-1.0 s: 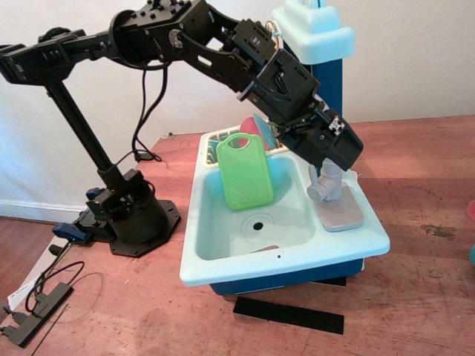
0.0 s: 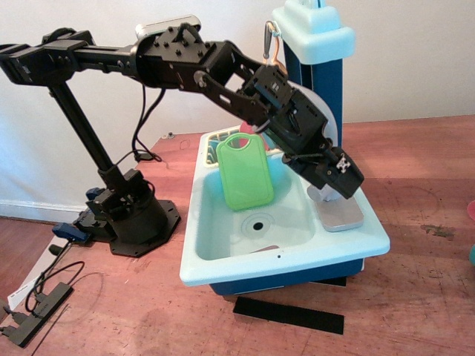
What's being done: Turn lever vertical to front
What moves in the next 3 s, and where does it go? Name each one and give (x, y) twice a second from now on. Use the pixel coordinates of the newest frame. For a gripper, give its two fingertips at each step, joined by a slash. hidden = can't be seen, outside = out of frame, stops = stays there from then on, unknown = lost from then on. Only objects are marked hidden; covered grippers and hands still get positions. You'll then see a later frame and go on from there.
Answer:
black robot gripper: (356, 189)/(327, 183) (357, 187)/(328, 182) (384, 186)/(350, 182) (342, 187)/(315, 184) (316, 196)/(292, 194) (291, 200)/(269, 198) (266, 203)/(246, 202)

